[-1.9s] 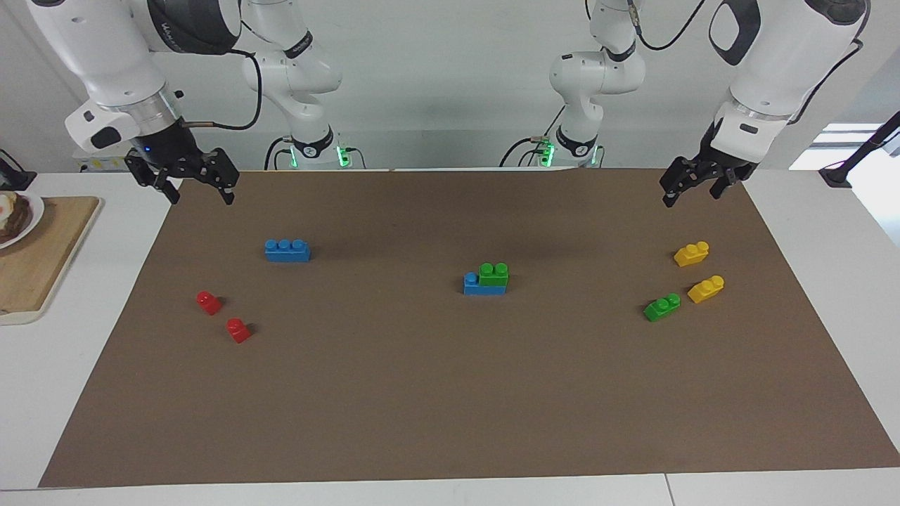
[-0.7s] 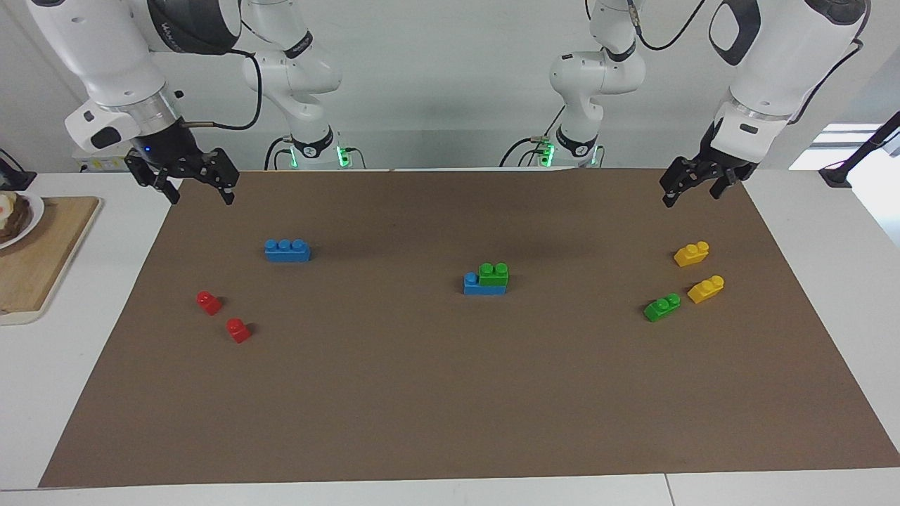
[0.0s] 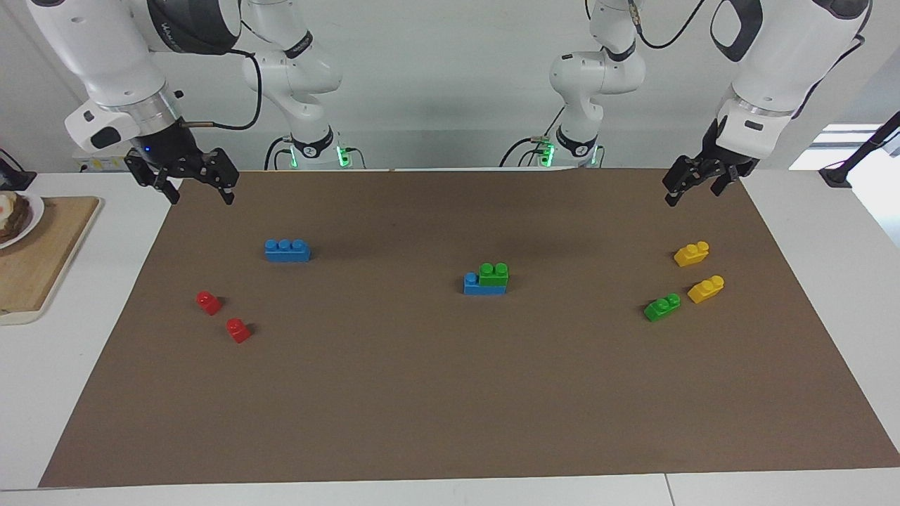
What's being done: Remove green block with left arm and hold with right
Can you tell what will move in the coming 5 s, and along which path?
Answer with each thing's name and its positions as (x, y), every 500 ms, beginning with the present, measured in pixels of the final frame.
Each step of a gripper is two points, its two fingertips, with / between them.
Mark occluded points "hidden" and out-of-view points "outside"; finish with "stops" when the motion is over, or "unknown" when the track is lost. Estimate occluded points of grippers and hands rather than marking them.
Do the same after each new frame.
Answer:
robot's left gripper: (673, 202)/(715, 192) (667, 206)/(707, 195) (642, 209)/(674, 193) (628, 206)/(656, 187) (598, 215)/(613, 187) (549, 253)/(553, 220) (529, 268)/(528, 235) (526, 278)/(519, 244) (510, 295)/(503, 261) stops
robot's right gripper: (178, 201)/(229, 201) (183, 200)/(234, 202) (251, 197)/(276, 220) (328, 214)/(338, 247) (385, 230)/(386, 266) (428, 239)/(430, 274) (440, 241)/(442, 275) (450, 251)/(450, 284) (460, 261)/(460, 293) (466, 265)/(466, 296) (471, 267)/(472, 297)

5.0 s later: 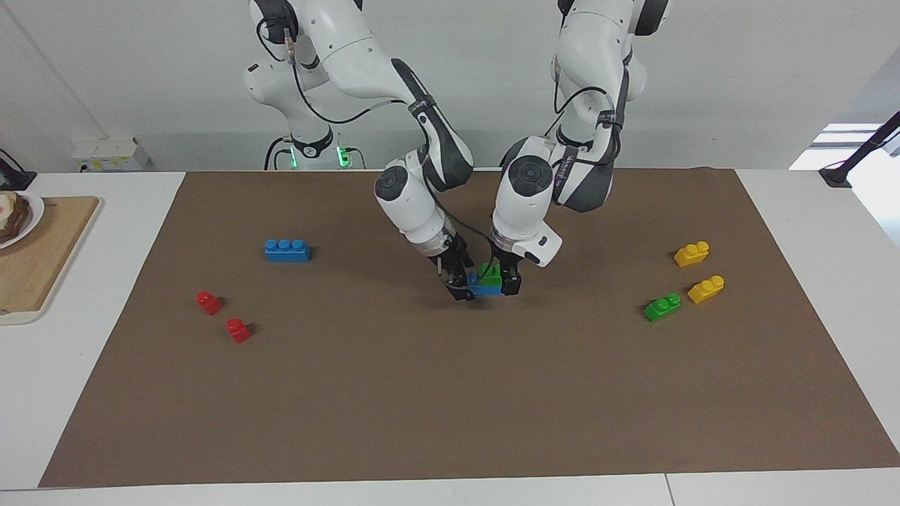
green toy brick: (492, 274) (492, 274) (492, 275) (492, 275) (494, 274) (521, 257) (597, 229) (647, 228) (649, 246) (638, 256) (635, 257)
long blue toy brick: (485, 284) (485, 285) (485, 287) (487, 287) (487, 287) (482, 290) (434, 298) (337, 304) (304, 300) (295, 300) (295, 301)
robot's left gripper: (506, 291)/(498, 257) (503, 292)/(496, 258) (503, 294)/(494, 261) (496, 289)/(491, 269) (496, 286)/(492, 273) (524, 266)/(520, 254) (603, 238)/(604, 226) (642, 234)/(652, 227) (638, 251)/(651, 248) (630, 259)/(642, 256) (624, 261)/(641, 257)
robot's right gripper: (471, 268)/(472, 298) (471, 275)/(472, 297) (472, 283)/(472, 294) (472, 283)/(472, 294) (472, 284)/(473, 295) (474, 287)/(475, 298) (419, 299)/(420, 311) (323, 305)/(323, 318) (290, 300)/(288, 312) stops

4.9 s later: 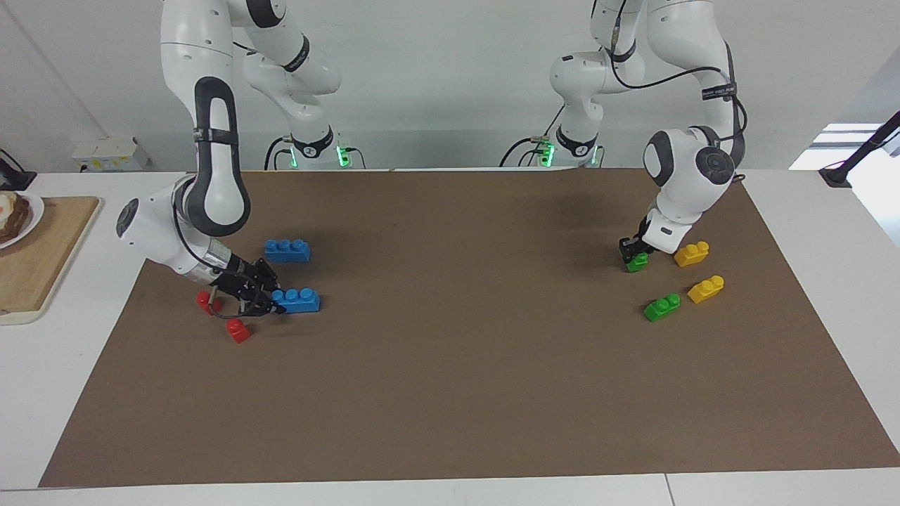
robot's left gripper: (626, 261)/(639, 258) (621, 261)/(653, 254) (639, 240)/(674, 233) (651, 222)/(689, 215) (654, 217)/(692, 210) (654, 201)/(693, 194) (663, 201)/(704, 195) (669, 201)/(711, 193) (670, 201)/(712, 194) (674, 201)/(716, 194) (676, 199)/(720, 192)
robot's right gripper: (287, 299)/(284, 311) (283, 284)/(277, 315) (266, 259)/(263, 292) (244, 238)/(249, 268) (200, 212)/(231, 228) (175, 196)/(223, 200) (169, 190)/(220, 195) stops

